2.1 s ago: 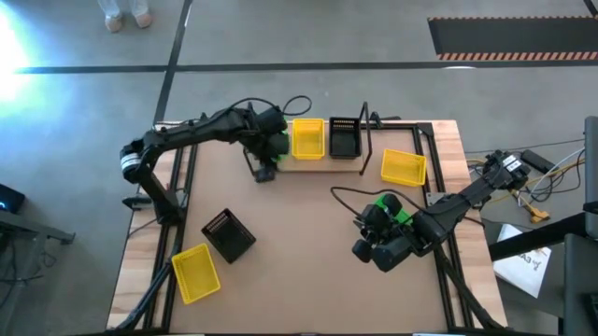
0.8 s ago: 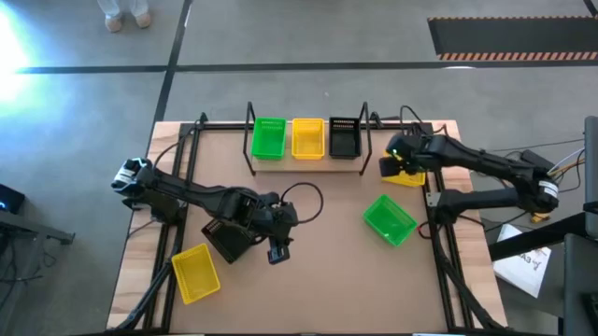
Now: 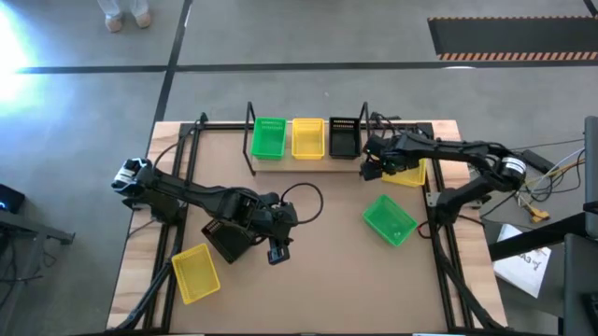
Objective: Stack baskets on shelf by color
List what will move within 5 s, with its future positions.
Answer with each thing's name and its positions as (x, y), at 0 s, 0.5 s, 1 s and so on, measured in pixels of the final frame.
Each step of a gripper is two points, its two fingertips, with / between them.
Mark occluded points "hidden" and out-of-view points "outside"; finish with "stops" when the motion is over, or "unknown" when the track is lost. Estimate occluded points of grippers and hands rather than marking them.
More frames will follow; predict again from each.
yellow plastic basket: (404, 168) (402, 160) (367, 124) (338, 103) (327, 114) (316, 126) (310, 133) stops
robot's left gripper: (290, 228)/(293, 240) (290, 228)/(293, 240) (293, 219)/(296, 231) (285, 210)/(286, 223) (286, 213)/(287, 226) (286, 213)/(287, 225) (286, 213)/(288, 225) (284, 214)/(286, 226) (281, 214)/(283, 226) (243, 229)/(248, 239) (235, 256)/(242, 264)
robot's right gripper: (378, 170)/(389, 167) (393, 167)/(393, 167) (394, 118)/(394, 118) (327, 128)/(327, 128) (315, 144)/(315, 144) (319, 142)/(319, 141) (316, 146)/(317, 137) (308, 142)/(309, 142) (309, 148)/(309, 148) (308, 175)/(308, 175) (348, 206)/(348, 206)

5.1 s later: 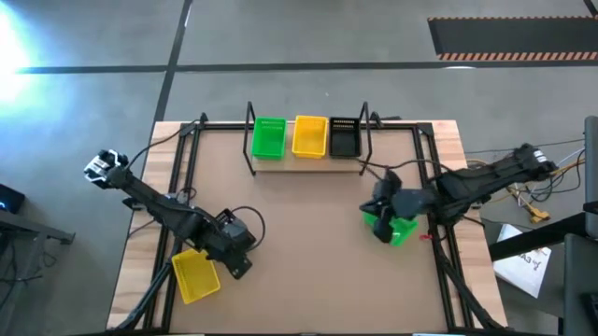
black plastic basket: (229, 235) (229, 235) (236, 239) (275, 235) (329, 168) (341, 145) (343, 137) stops
robot's left gripper: (238, 257)/(244, 265) (239, 253)/(248, 260) (244, 255)/(252, 261) (283, 256)/(283, 256) (331, 185)/(331, 185) (347, 149)/(347, 149) (343, 149)/(343, 149) (342, 147)/(342, 149) stops
robot's right gripper: (359, 207)/(359, 207) (372, 200)/(372, 200) (371, 202)/(371, 202) (374, 212)/(374, 212) (378, 231)/(378, 231) (372, 227)/(372, 227) (363, 227)/(363, 227) (364, 225)/(364, 225) (370, 220)/(370, 220) (376, 215)/(376, 215) (377, 218)/(377, 218)

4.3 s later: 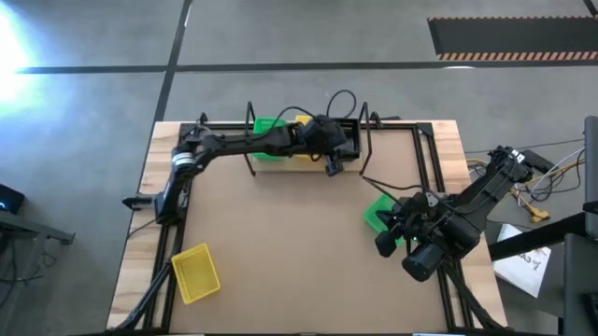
green plastic basket: (390, 220) (390, 221) (390, 221) (389, 221) (389, 221) (380, 226) (360, 240) (339, 250) (322, 249) (318, 249) (312, 252)
robot's left gripper: (343, 141)/(345, 148) (346, 138)/(349, 145) (346, 145)/(346, 146) (331, 159)/(331, 160) (299, 210)/(299, 210) (302, 246)/(303, 247) (309, 234)/(309, 235) (313, 230)/(307, 239) (302, 237)/(293, 241) (303, 243)/(299, 245) (297, 253)/(297, 253)
robot's right gripper: (377, 214)/(377, 214) (377, 218)/(377, 218) (377, 219)/(377, 219) (387, 224)/(387, 224) (410, 239)/(409, 233) (407, 240)/(403, 232) (386, 256)/(386, 256) (361, 264)/(361, 264) (342, 263)/(342, 263) (339, 263)/(339, 262) (337, 259)/(335, 258)

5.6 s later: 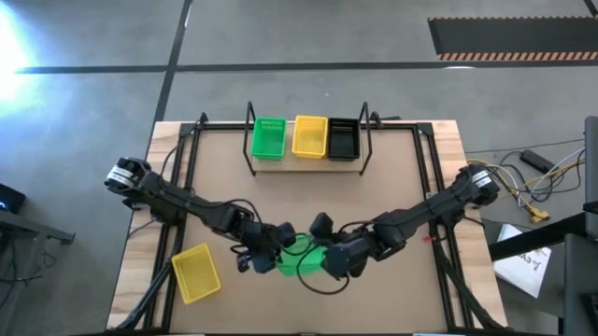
green plastic basket: (300, 255) (289, 207) (278, 160) (269, 132) (266, 135) (266, 137) (267, 137) (267, 137) (268, 138) (272, 139) (276, 139)
robot's left gripper: (283, 260)/(283, 260) (281, 253)/(280, 253) (285, 169)/(285, 169) (265, 143)/(265, 143) (266, 151)/(266, 151) (269, 152)/(268, 161) (282, 151)/(281, 158) (273, 152)/(272, 157) (273, 152)/(270, 163) (282, 158)/(281, 159) (287, 154)/(287, 156)
robot's right gripper: (322, 253)/(313, 243) (340, 244)/(338, 231) (350, 230)/(353, 223) (349, 225)/(351, 221) stops

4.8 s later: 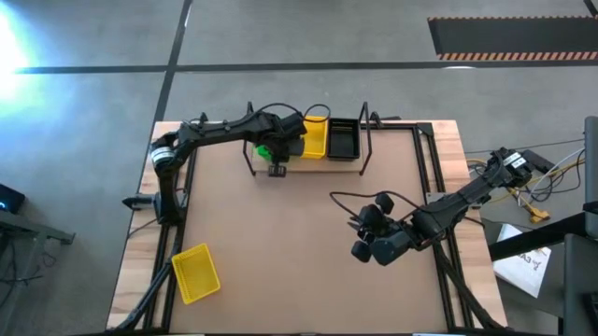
yellow plastic basket: (196, 273) (196, 273) (196, 273) (196, 273) (197, 273) (196, 270) (223, 267) (302, 235) (349, 159) (313, 122) (307, 133)
robot's left gripper: (286, 155)/(286, 157) (279, 150)/(281, 157) (256, 217)/(259, 227) (203, 291)/(208, 302) (199, 293)/(206, 306) (201, 289)/(204, 295) (223, 294)/(223, 294) (305, 253)/(305, 253) (348, 177)/(348, 177) (312, 139)/(312, 140) (303, 148)/(303, 149)
robot's right gripper: (348, 223)/(350, 220) (348, 223)/(350, 220) (344, 213)/(346, 210) (334, 210)/(335, 206) (334, 211)/(335, 208) (334, 211)/(335, 208) (348, 210)/(349, 207) (373, 232)/(374, 229) (385, 257)/(386, 254) (380, 235)/(382, 232) (373, 198)/(375, 196)

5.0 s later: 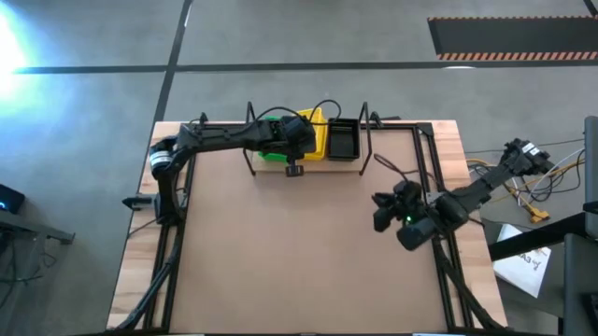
robot's left gripper: (303, 148)/(303, 149) (306, 153)/(306, 154) (303, 147)/(304, 155) (308, 154)/(308, 155) (302, 153)/(302, 153) (300, 150)/(300, 154) (295, 153)/(293, 161) (301, 162)/(301, 162) (313, 162)/(312, 162) (314, 151)/(314, 151) (281, 139)/(281, 139)
robot's right gripper: (373, 198)/(375, 196) (364, 187)/(366, 185) stops

